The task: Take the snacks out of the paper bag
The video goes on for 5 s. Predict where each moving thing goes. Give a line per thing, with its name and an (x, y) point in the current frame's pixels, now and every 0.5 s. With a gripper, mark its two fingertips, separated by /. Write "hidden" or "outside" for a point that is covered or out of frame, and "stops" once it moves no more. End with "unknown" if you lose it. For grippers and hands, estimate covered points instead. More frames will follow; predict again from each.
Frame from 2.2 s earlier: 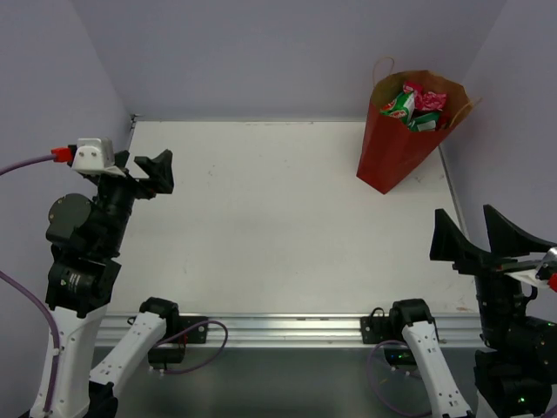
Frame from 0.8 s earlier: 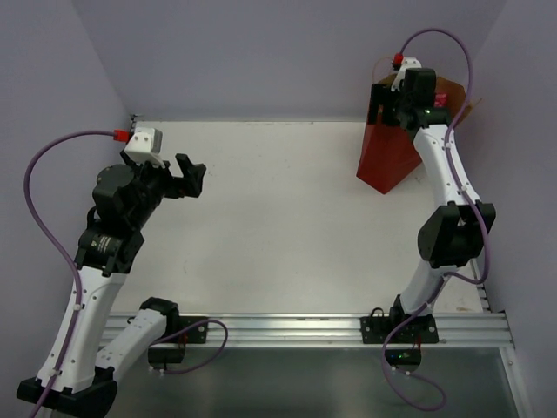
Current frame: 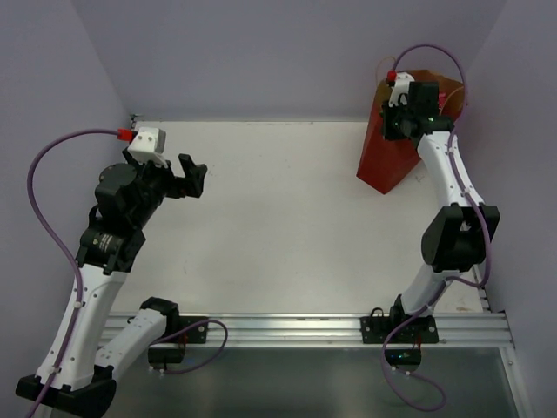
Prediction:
red paper bag: (406, 129) (391, 161) (376, 188) (376, 188) (374, 188) (366, 190) (354, 199) (350, 216) (349, 219) stops
flat pink packet: (436, 100) hidden (394, 155) (394, 155) (392, 154) (375, 153) (343, 161) (329, 184) hidden hidden (285, 146)
crumpled pink packet: hidden (395, 119) (371, 145) (371, 145) (369, 145) (355, 149) (328, 166) (311, 190) (306, 197) (305, 199) (289, 195)
teal Fox's candy bag: hidden hidden (352, 164) (352, 164) (350, 163) (339, 170) (318, 193) (312, 215) (311, 220) stops
red snack pouch: hidden hidden hidden (405, 168) (403, 167) (390, 165) (364, 164) (352, 180) (351, 181) (348, 181) (339, 181)
dark green chip bag: hidden hidden hidden (388, 192) (387, 190) (378, 186) (363, 189) (362, 211) stops
green Chuba chip bag: (397, 110) (379, 143) (362, 177) (362, 177) (360, 176) (349, 179) (333, 196) (331, 221) (330, 225) stops
robot's left gripper: (171, 161)/(205, 166) (177, 158)/(211, 163) (187, 155)/(219, 162) (190, 157)/(221, 164) (198, 160)/(228, 166) (268, 156)/(297, 166) (307, 156)/(336, 169) (333, 169)/(355, 187) (335, 175)/(350, 188) (338, 186)/(338, 186) (277, 144)/(277, 144)
robot's right gripper: (381, 132)/(381, 132) (355, 178)/(356, 178) (368, 180)/(393, 178) (413, 182)/(433, 194) (419, 180)/(423, 183) (404, 165)/(404, 165) (382, 165)/(382, 165) (376, 181)/(376, 181) stops

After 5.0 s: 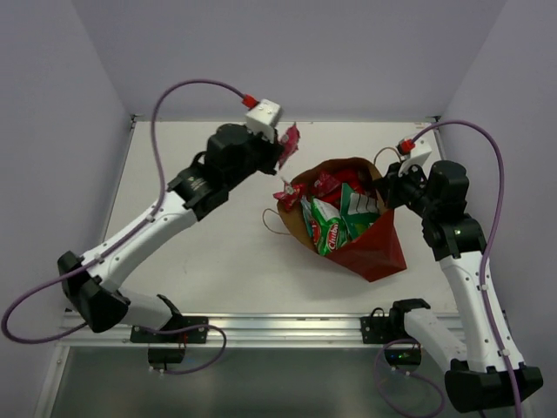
flat pink packet: (288, 145) (238, 170) (230, 194) (230, 211) stops
crumpled pink packet: (289, 194) (288, 203) (288, 203) (288, 203) (288, 206) (278, 193) (238, 158) (227, 187) stops
robot's left gripper: (285, 148)/(285, 148) (239, 170)/(239, 170) (220, 184)/(243, 185) (261, 181)/(286, 187) (274, 195)/(290, 199) (284, 198)/(284, 198) (227, 143)/(227, 143) (212, 174)/(230, 170) (282, 168)/(304, 172) (311, 181)/(328, 185) (324, 178)/(324, 178)

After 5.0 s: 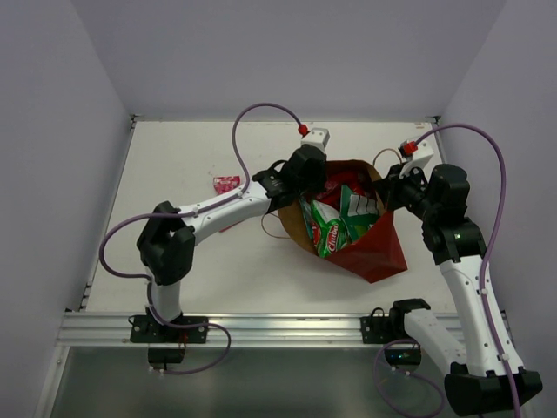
red paper bag: (345, 220) (345, 220) (345, 220) (345, 220) (345, 220) (345, 221) (344, 221) (342, 221) (339, 219) (337, 220) (336, 227)
small pink packet: (325, 186) (283, 168) (198, 201) (182, 211) hidden (182, 211) (182, 211) (182, 211) (182, 211) (182, 211) hidden
teal Fox's candy bag: (306, 218) (306, 218) (306, 218) (306, 218) (307, 218) (308, 219) (306, 217) (263, 185) (208, 157) (213, 168) hidden
red snack pouch: (336, 184) (336, 184) (336, 184) (336, 184) (336, 184) (335, 184) (334, 185) (333, 184) (332, 182) (329, 183) (321, 196)
red fruit candy pouch: (337, 199) (337, 199) (337, 199) (337, 199) (337, 199) (336, 199) (336, 199) (335, 198) (334, 197) (331, 198) (325, 211)
dark green chip bag: (358, 214) (358, 214) (358, 214) (358, 214) (358, 214) (357, 214) (357, 215) (358, 216) (356, 215) (353, 215) (349, 223)
green Chuba chip bag: (328, 228) (328, 228) (328, 228) (328, 228) (328, 228) (327, 228) (327, 229) (327, 229) (325, 226) (322, 227) (324, 243)
robot's left gripper: (324, 178)/(324, 178) (263, 138)/(263, 138) (191, 199)/(198, 196) (231, 170)/(257, 168) (287, 201)/(302, 202) (291, 212)/(306, 212) (305, 209)/(305, 209) (245, 158)/(245, 158) (203, 152)/(203, 152) (187, 151)/(213, 144) (288, 172)/(308, 193)
robot's right gripper: (373, 182)/(373, 182) (374, 182)/(374, 182) (374, 182)/(374, 182) (373, 182)/(373, 182) (373, 182)/(373, 182) (373, 182)/(373, 182) (372, 183)/(372, 183) (374, 183)/(374, 183) (374, 183)/(374, 183) (371, 184)/(371, 184) (355, 190)/(355, 190)

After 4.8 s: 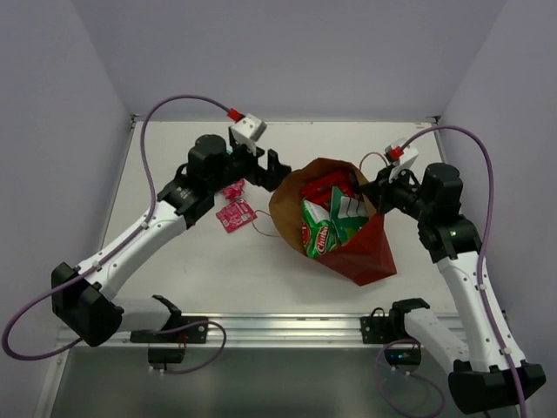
red paper bag: (334, 220) (337, 235) (335, 232) (333, 226) (335, 226) (334, 226) (332, 226) (335, 223) (339, 221) stops
red snack pouch: (325, 185) (316, 209) (314, 207) (312, 199) (313, 200) (313, 199) (314, 197) (311, 185) (243, 132) (180, 162) (158, 177)
red fruit candy pouch: (327, 199) (322, 224) (320, 221) (317, 215) (319, 214) (319, 213) (318, 211) (321, 211) (325, 207) stops
dark green chip bag: (348, 216) (350, 231) (349, 229) (347, 223) (348, 222) (347, 222) (345, 223) (351, 224) (356, 223) stops
green Chuba chip bag: (319, 229) (330, 259) (328, 257) (325, 250) (326, 249) (324, 247) (321, 246) (327, 243) (331, 240) stops
robot's left gripper: (263, 151)/(288, 167) (303, 188)/(318, 208) (287, 184)/(309, 199) (308, 184)/(325, 197) (305, 187)/(321, 198) (306, 184)/(322, 194) (313, 188)/(314, 189) (310, 182)/(310, 182) (245, 119)/(245, 119) (170, 147)/(170, 147) (149, 155)/(176, 150)
robot's right gripper: (360, 187)/(360, 187) (352, 195)/(352, 195) (354, 188)/(354, 188) (355, 182)/(355, 182) (355, 183)/(355, 183) (354, 184)/(354, 184) (352, 186)/(352, 186) (359, 182)/(359, 182) (371, 178)/(371, 178) stops

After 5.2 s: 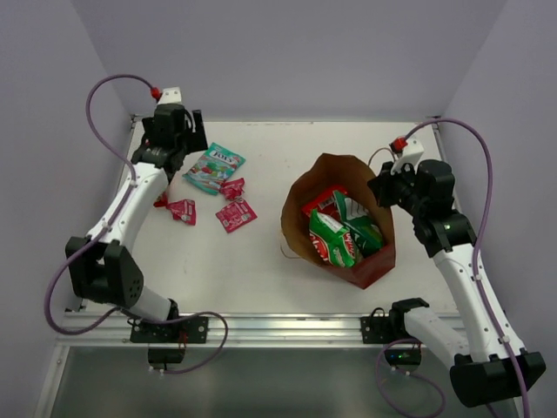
red paper bag: (341, 221) (335, 224) (331, 229) (332, 229) (333, 229) (331, 228) (338, 222) (344, 215) stops
red fruit candy pouch: (326, 205) (322, 207) (318, 212) (317, 214) (317, 214) (312, 208) (284, 157) (259, 113) (272, 151) stops
dark green chip bag: (358, 223) (353, 225) (347, 227) (351, 228) (352, 228) (352, 229) (360, 222) (368, 215) stops
green Chuba chip bag: (332, 239) (326, 245) (320, 249) (321, 249) (323, 248) (328, 255) (331, 241) (333, 225) stops
robot's left gripper: (168, 143)/(200, 139) (281, 167)/(306, 180) (304, 197)/(320, 206) (305, 199)/(324, 211) (310, 195)/(325, 206) (314, 204)/(314, 204) (304, 162)/(304, 162) (244, 102)/(244, 102) (271, 143)/(278, 145) (270, 120)/(302, 127) (334, 184)/(361, 194)
robot's right gripper: (369, 182)/(369, 182) (363, 184)/(363, 184) (360, 186)/(360, 186) (359, 187)/(359, 187) (357, 189)/(357, 189) (358, 187)/(358, 187) (371, 181)/(371, 181) (387, 178)/(387, 178) (380, 180)/(380, 180) stops

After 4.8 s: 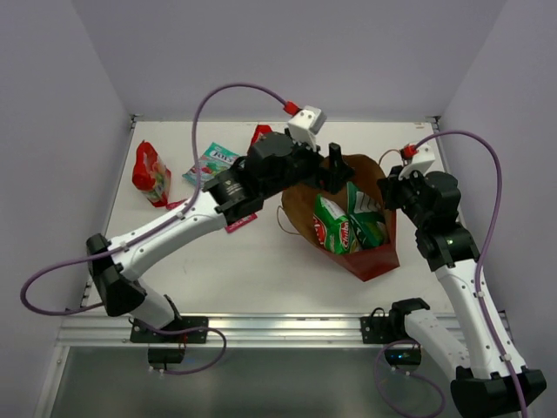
red paper bag: (343, 216) (344, 216) (346, 216) (355, 215) (359, 213) (361, 211) (359, 212) (359, 212) (359, 211) (356, 206) (360, 202)
dark green chip bag: (366, 217) (366, 221) (363, 208) (327, 160) (248, 178) (296, 242) (296, 246) (277, 255) (263, 262) stops
green Chuba chip bag: (333, 226) (332, 229) (334, 228) (340, 222) (345, 218) (351, 213) (351, 214) (351, 216) (350, 210) (335, 166) (293, 127)
robot's left gripper: (324, 157)/(353, 170) (345, 191)/(365, 198) (354, 188)/(354, 188) (314, 103)/(314, 103) (248, 137)/(248, 137) (261, 196)/(285, 205) (295, 139)/(330, 149) (331, 191)/(359, 202) (348, 201)/(355, 204) (347, 176)/(347, 176) (282, 80)/(282, 80)
robot's right gripper: (378, 180)/(378, 180) (378, 180)/(378, 180) (381, 180)/(381, 180) (389, 182)/(389, 182) (401, 183)/(401, 183) stops

